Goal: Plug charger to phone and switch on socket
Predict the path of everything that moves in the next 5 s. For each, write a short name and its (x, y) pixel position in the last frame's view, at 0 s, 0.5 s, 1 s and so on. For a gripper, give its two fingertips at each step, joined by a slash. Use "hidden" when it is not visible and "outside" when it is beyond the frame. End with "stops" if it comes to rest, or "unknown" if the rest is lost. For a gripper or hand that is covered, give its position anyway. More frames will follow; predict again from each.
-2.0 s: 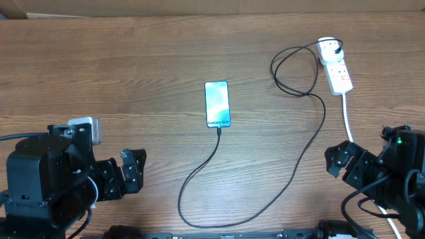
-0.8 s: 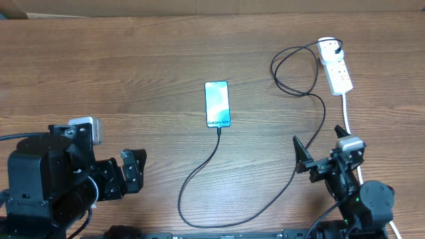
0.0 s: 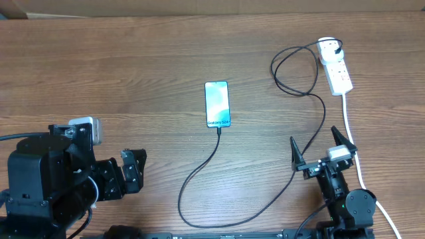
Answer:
robot's left gripper: (99, 162)/(143, 155) (99, 162)/(143, 155) (99, 162)/(143, 155) (99, 162)/(143, 155) (99, 162)/(143, 155) (99, 162)/(143, 155) (98, 152)/(142, 147) (116, 129)/(156, 135) (127, 127)/(164, 137) (131, 132)/(166, 142) (125, 133)/(160, 139)

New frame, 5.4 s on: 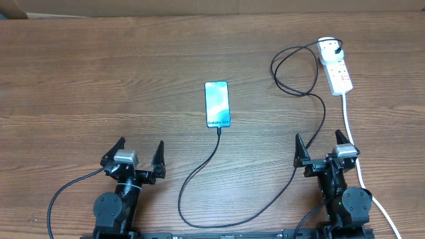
robot's left gripper: (125, 139)/(160, 143) (113, 141)/(148, 141) (111, 141)/(147, 140) stops

